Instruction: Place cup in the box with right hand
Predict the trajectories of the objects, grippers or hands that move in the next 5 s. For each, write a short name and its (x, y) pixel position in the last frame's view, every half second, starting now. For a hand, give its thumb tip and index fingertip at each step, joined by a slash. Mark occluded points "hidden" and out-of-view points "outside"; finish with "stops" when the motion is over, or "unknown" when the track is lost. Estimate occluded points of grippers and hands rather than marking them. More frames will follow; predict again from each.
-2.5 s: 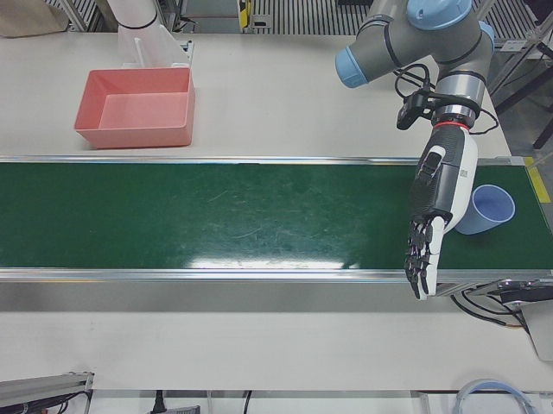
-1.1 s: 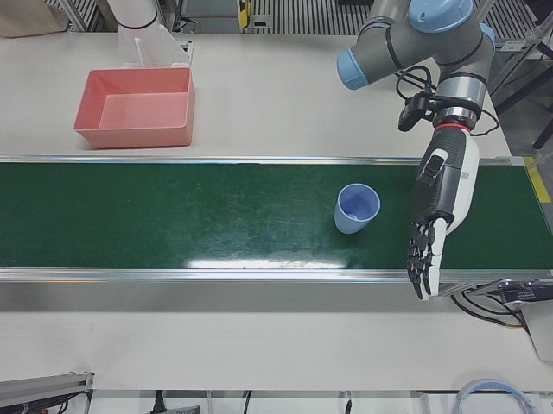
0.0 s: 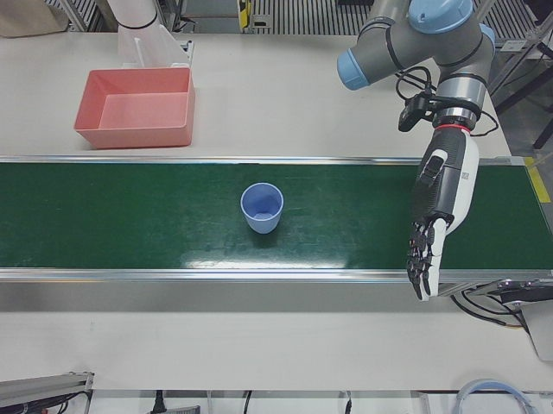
blue plastic cup: (262, 207) (216, 207) (170, 207) (126, 207) (83, 207) (51, 210) (18, 213) hidden hidden hidden hidden

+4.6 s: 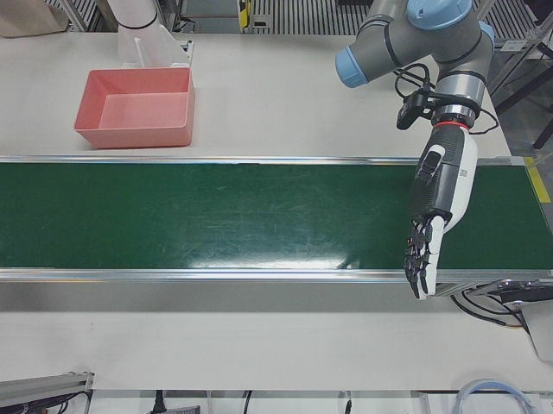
blue plastic cup: hidden hidden hidden hidden hidden hidden hidden hidden (74, 66) (83, 77) (98, 95)
left robot hand: outside outside outside outside outside outside outside outside (72, 53)/(94, 93) (77, 50)/(95, 93) (86, 44)/(96, 93)

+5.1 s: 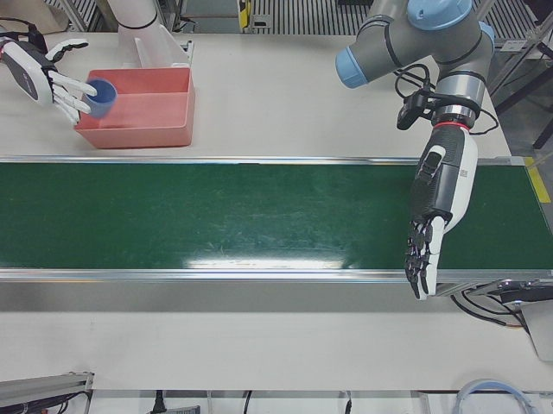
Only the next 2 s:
blue plastic cup: (99, 97) (138, 123) (139, 124) stops

